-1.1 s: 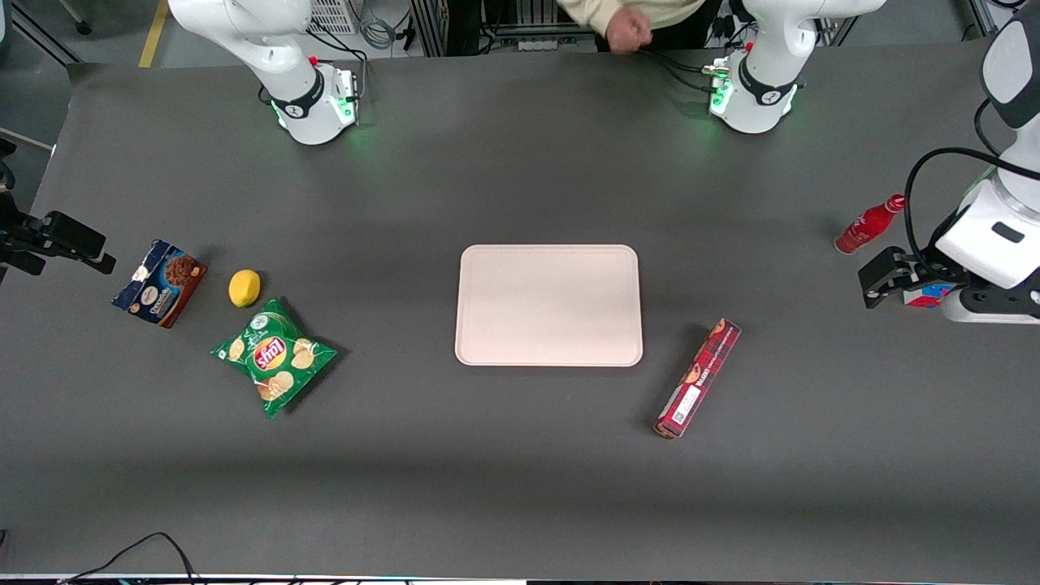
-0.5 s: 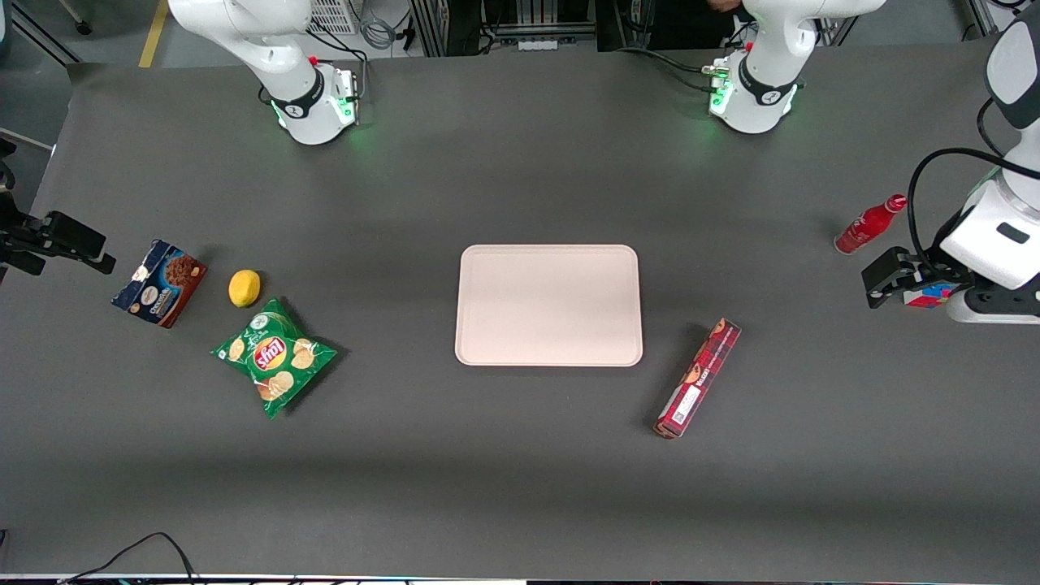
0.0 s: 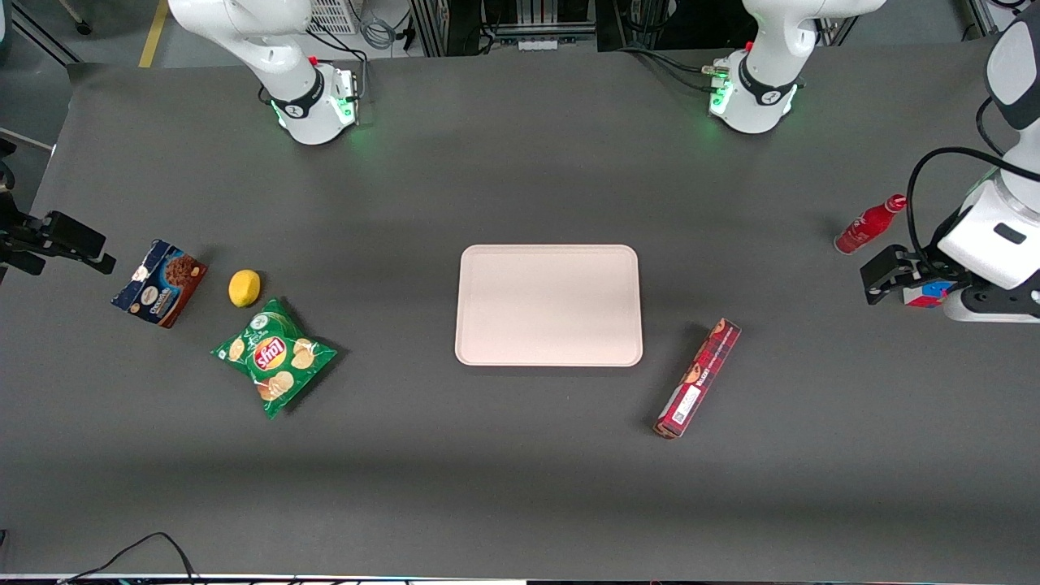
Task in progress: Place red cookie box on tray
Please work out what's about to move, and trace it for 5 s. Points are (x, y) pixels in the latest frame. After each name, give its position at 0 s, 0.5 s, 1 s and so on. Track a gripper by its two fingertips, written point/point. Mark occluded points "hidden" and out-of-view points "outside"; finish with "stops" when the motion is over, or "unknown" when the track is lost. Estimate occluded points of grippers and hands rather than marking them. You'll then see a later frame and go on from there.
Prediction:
red cookie box: (697, 379) (697, 379) (697, 379) (697, 379) (697, 379) (697, 379) (698, 379) (699, 381) (703, 382) (726, 376) (757, 324)
gripper: (870, 299)/(944, 299) (862, 294)/(936, 296) (790, 293)/(855, 309) (740, 319)/(798, 337) (708, 364)/(758, 382) (690, 377)/(736, 395) (679, 380)/(724, 400) (676, 385)/(715, 403) (687, 392)/(705, 401) (710, 390)/(731, 400) (743, 338)/(769, 349)

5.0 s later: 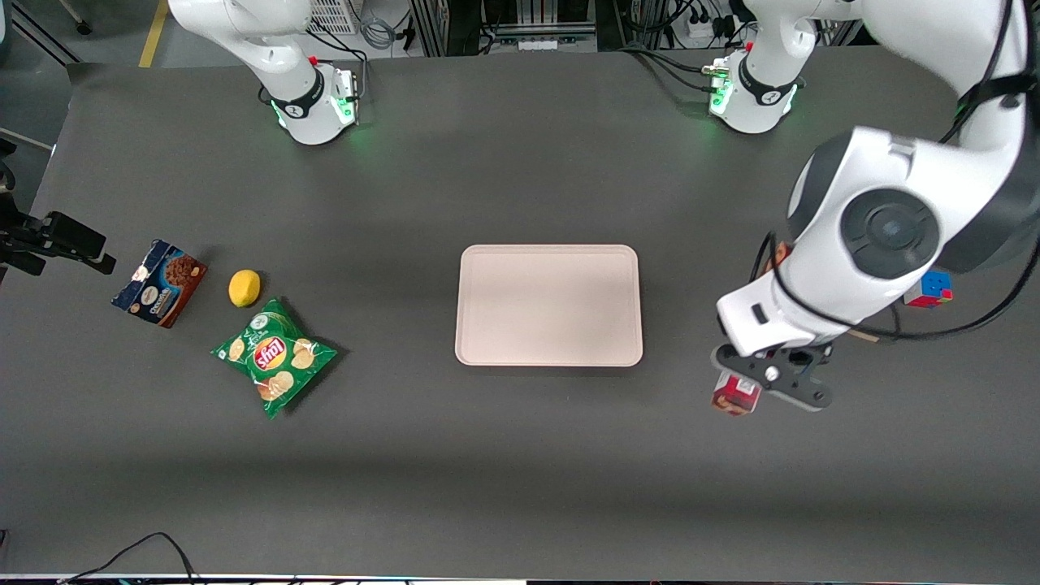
red cookie box: (759, 327) (726, 299) (639, 286) (612, 296) stops
gripper: (740, 344)/(765, 355) (712, 319)/(738, 321) (630, 307)/(653, 306) (601, 312)/(621, 314) (608, 317)/(627, 317) (600, 316)/(619, 316) (601, 316)/(619, 316) (599, 315)/(622, 316) (590, 314)/(634, 315) (603, 318)/(651, 318) (633, 258)/(698, 261)

